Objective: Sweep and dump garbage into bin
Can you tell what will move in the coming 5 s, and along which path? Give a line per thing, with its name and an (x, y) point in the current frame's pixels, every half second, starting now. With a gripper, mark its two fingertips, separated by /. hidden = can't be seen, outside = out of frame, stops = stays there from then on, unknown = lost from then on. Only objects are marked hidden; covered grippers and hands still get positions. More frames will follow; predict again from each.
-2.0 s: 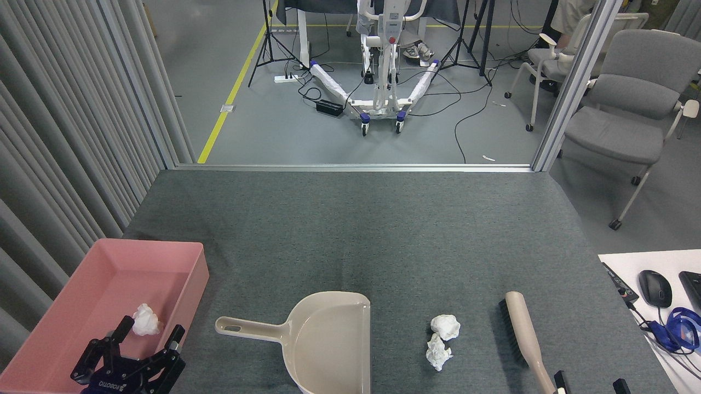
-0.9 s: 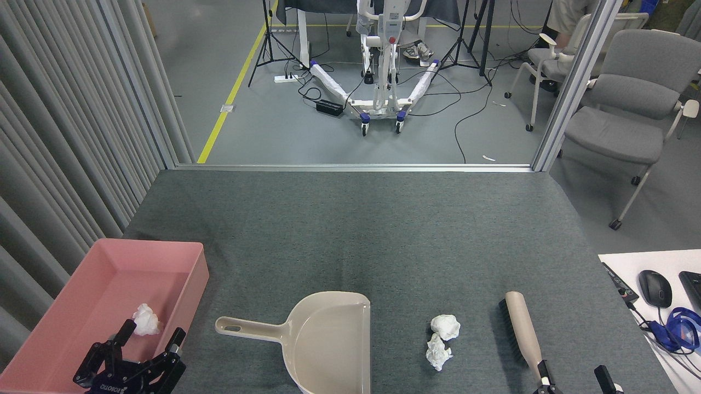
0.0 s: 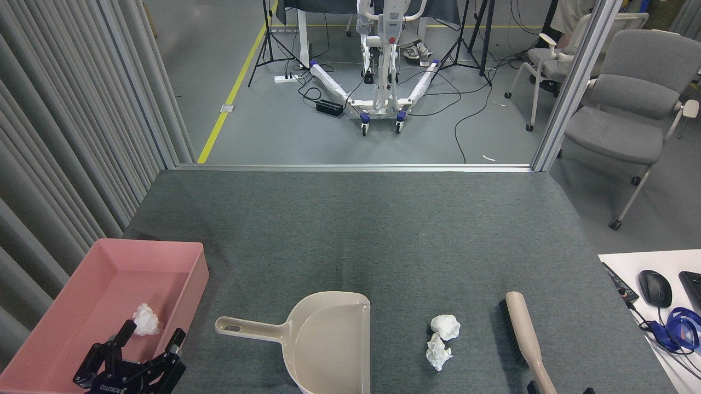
beige hand brush: (524, 340) (524, 340) (524, 340) (524, 340) (524, 340) (524, 340) (524, 340) (523, 339) (515, 338) (485, 342) (446, 351)
crumpled white paper ball: (445, 326) (445, 326) (445, 326) (445, 326) (445, 326) (445, 326) (445, 326) (445, 326) (445, 326) (438, 327) (413, 329)
crumpled white paper ball: (438, 352) (438, 352) (438, 352) (438, 352) (438, 352) (438, 352) (438, 352) (438, 352) (438, 352) (437, 353) (424, 356)
robot's left gripper: (144, 324)/(188, 333) (141, 324)/(185, 333) (198, 304)/(226, 311) (245, 343)/(265, 348) (242, 354)/(264, 352) (236, 348)/(260, 341) (239, 343)/(257, 331) (238, 338)/(254, 321) (241, 334)/(255, 317) (246, 332)/(257, 317) (243, 327)/(252, 315)
robot's right gripper: (582, 385)/(531, 380) (582, 371)/(531, 368) (584, 360)/(533, 357) (580, 368)/(528, 366) (575, 390)/(524, 386) outside (568, 393)/(524, 389) (550, 386)/(532, 384) (535, 385)/(535, 385) (508, 389)/(508, 389) outside

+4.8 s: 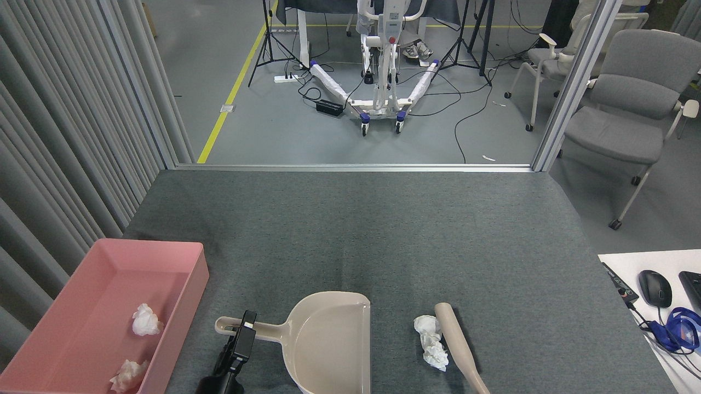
beige dustpan: (318, 341) (318, 340) (319, 340) (319, 340) (314, 337) (297, 328) (256, 305) (197, 286) (126, 281) (76, 295) (57, 291)
beige hand brush: (461, 351) (424, 351) (370, 348) (374, 328) (473, 313) (518, 326) (518, 332) (519, 335) stops
crumpled white paper ball: (427, 327) (391, 331) (342, 336) (308, 336) (312, 329) (296, 318) (258, 296) (203, 279) (139, 275) (101, 291) (116, 307)
crumpled white paper ball: (436, 353) (406, 360) (354, 366) (309, 366) (310, 361) (294, 350) (254, 329) (198, 313) (142, 311) (141, 341) (145, 356)
robot's left gripper: (244, 329)/(254, 316) (245, 326)/(251, 317) (250, 322)/(252, 320) (252, 323)/(253, 321) (250, 319)/(251, 318) (227, 306)/(227, 306) (186, 282)/(186, 282) (107, 250)/(107, 250) (24, 250)/(24, 250) outside outside
robot's right gripper: outside outside outside (372, 372)/(372, 372) (515, 356)/(515, 356) (539, 374)/(539, 374) (537, 381)/(537, 381) (537, 384)/(537, 384) (544, 387)/(537, 386) (566, 393)/(525, 388) (568, 387)/(526, 383)

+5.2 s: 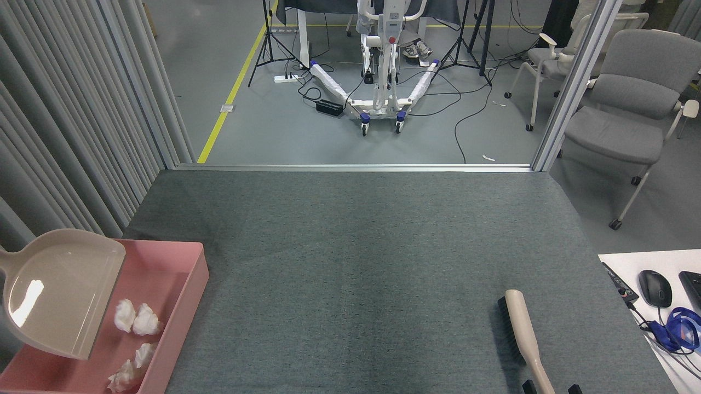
beige dustpan: (53, 290) (57, 247) (166, 220) (289, 321) (322, 340) (314, 342) (300, 336) (292, 336) stops
crumpled white paper ball: (125, 315) (84, 350) stops
robot's left gripper: outside outside (74, 188)/(74, 188) (216, 284)/(216, 284) (258, 314)/(258, 314) (242, 311)/(242, 311) (223, 307)/(225, 303) (216, 327)/(226, 304) (217, 350)/(228, 327) (209, 333)/(239, 324) (177, 315)/(220, 331)
robot's right gripper: (567, 383)/(525, 380) (580, 368)/(535, 366) (600, 357)/(553, 354) (594, 358)/(547, 356) stops

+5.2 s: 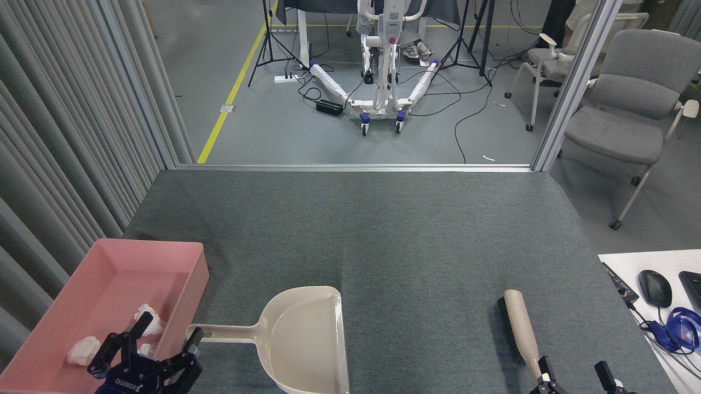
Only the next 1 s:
robot's left gripper: (160, 317)/(205, 332) (159, 344)/(202, 357) (158, 339)/(202, 349)

